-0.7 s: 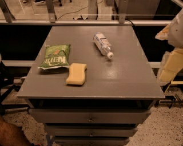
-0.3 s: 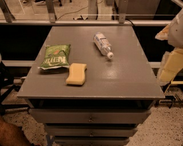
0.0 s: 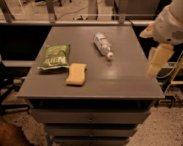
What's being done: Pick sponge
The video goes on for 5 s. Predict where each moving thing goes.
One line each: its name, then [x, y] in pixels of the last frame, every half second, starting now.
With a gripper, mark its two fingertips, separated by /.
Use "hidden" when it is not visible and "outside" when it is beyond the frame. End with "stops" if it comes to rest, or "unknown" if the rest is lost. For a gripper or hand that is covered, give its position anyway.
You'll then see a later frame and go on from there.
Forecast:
robot gripper: [140, 36]/[149, 78] [118, 31]/[131, 69] [108, 29]/[123, 65] [100, 27]/[117, 62] [85, 25]/[106, 58] [75, 30]/[96, 58] [74, 39]/[93, 65] [76, 48]/[93, 74] [74, 53]/[91, 77] [73, 57]/[89, 81] [74, 63]/[87, 84]

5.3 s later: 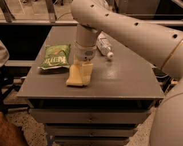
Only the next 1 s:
yellow sponge: [77, 75] [80, 71] [83, 67]
robot gripper: [76, 67]/[85, 85] [80, 63]/[88, 79] [83, 58]/[91, 74]

